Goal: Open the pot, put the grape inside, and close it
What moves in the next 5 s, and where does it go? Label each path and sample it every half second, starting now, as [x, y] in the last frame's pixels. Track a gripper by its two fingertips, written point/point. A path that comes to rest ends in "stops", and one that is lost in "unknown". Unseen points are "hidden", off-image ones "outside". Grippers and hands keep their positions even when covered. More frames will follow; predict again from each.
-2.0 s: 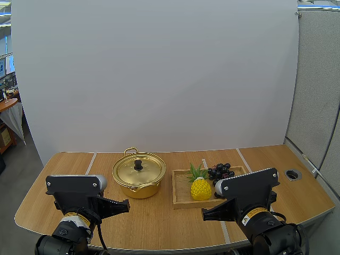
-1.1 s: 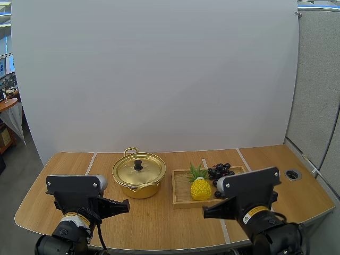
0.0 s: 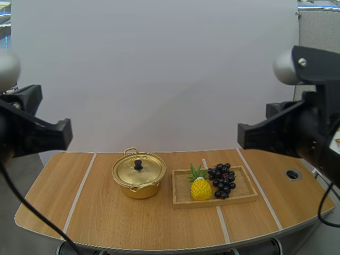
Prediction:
gold pot lid with black knob: [139, 169] [139, 169] [139, 169] [139, 169] [139, 169] [139, 169] [139, 169] [139, 169] [139, 169] [138, 165] [127, 91]
left gripper: [33, 87]/[39, 87] [52, 94]/[58, 94] [80, 109]/[84, 110] [94, 143]/[106, 113] [112, 148]/[127, 121] [128, 158]/[141, 142] [134, 160]/[145, 146] [137, 168]/[145, 157] [138, 169]/[142, 163] [137, 164]/[141, 160] [125, 91]/[130, 86]
right gripper: [268, 106]/[274, 105] [269, 105]/[275, 104] [247, 127]/[251, 130] [229, 112]/[236, 141] stops

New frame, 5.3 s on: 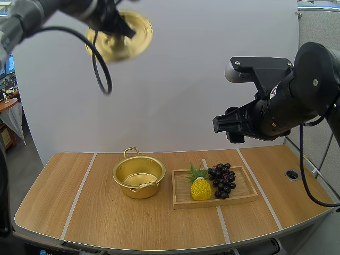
bunch of dark grapes: [222, 180] [222, 180] [222, 180] [222, 180] [222, 180] [222, 180] [222, 180] [222, 180] [221, 180] [223, 168] [204, 150]
right gripper: [229, 112]/[236, 141] [229, 112]/[236, 141] [223, 126]/[240, 141] [215, 142]/[244, 141] [218, 154]/[243, 154] [219, 171]/[241, 170] [217, 179]/[238, 178] [215, 184]/[235, 184] [216, 186]/[230, 187] [219, 172]/[230, 173] [200, 153]/[210, 156]

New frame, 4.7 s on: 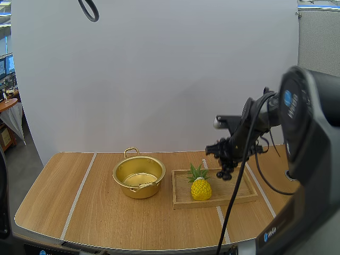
bunch of dark grapes: [225, 159] [190, 143] [154, 128] [133, 141] [135, 157] [137, 165] [138, 169] [137, 172] stops
right gripper: [221, 163]/[231, 164] [186, 147]/[196, 150] [150, 131]/[162, 137] [130, 145]/[140, 150] [132, 160]/[142, 162] [134, 170]/[145, 171] [134, 174]/[147, 175] [133, 169]/[148, 163] [129, 135]/[142, 137] [140, 101]/[150, 127] [170, 115]/[184, 145]

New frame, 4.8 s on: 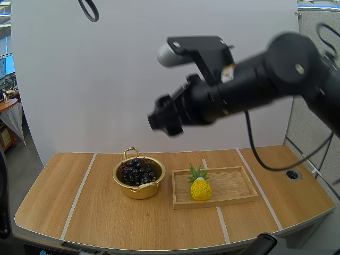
gold pot lid with black knob: hidden hidden hidden hidden hidden [99, 24] [118, 83] [132, 128] [138, 153] [140, 162] [140, 168]
left gripper: outside outside outside outside outside outside [124, 104]/[129, 99] [129, 125]/[134, 121] [136, 151]/[141, 147] [138, 161]/[142, 157] [139, 167]/[143, 163]
right gripper: [159, 101]/[173, 133] [186, 135]/[201, 163] [212, 169]/[229, 193] [214, 168]/[231, 193] [215, 168]/[231, 192] stops

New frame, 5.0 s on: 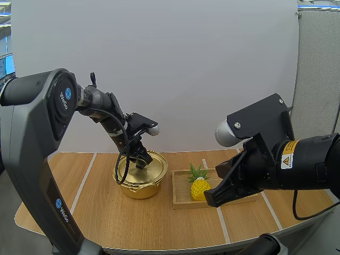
left gripper: [139, 167]/[143, 163] [138, 168]/[142, 164] [137, 168]/[141, 164] [137, 169]/[141, 165] [136, 169]/[145, 160] [127, 143]/[141, 129] [107, 109]/[125, 86] [83, 90]/[107, 61] [78, 109]/[102, 82] [75, 137]/[101, 112] [37, 111]/[71, 90]
right gripper: [217, 168]/[233, 192] [217, 168]/[233, 192] [217, 168]/[233, 192] [217, 168]/[233, 192] [217, 168]/[233, 192] [217, 168]/[233, 192] [217, 168]/[233, 192] [220, 166]/[236, 190] [232, 155]/[250, 175] [245, 128]/[268, 145] [254, 95]/[284, 111]

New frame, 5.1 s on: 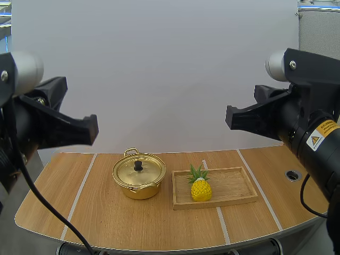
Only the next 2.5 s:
left gripper: [28, 101]/[63, 80] [32, 104]/[70, 97] [59, 146]/[89, 144] [66, 159]/[95, 158] [73, 172]/[101, 171] [79, 183]/[105, 182]
right gripper: [257, 88]/[287, 104] [249, 110]/[284, 111] [233, 154]/[261, 151] [229, 164]/[257, 161] [226, 175]/[253, 172] [224, 184]/[250, 180]

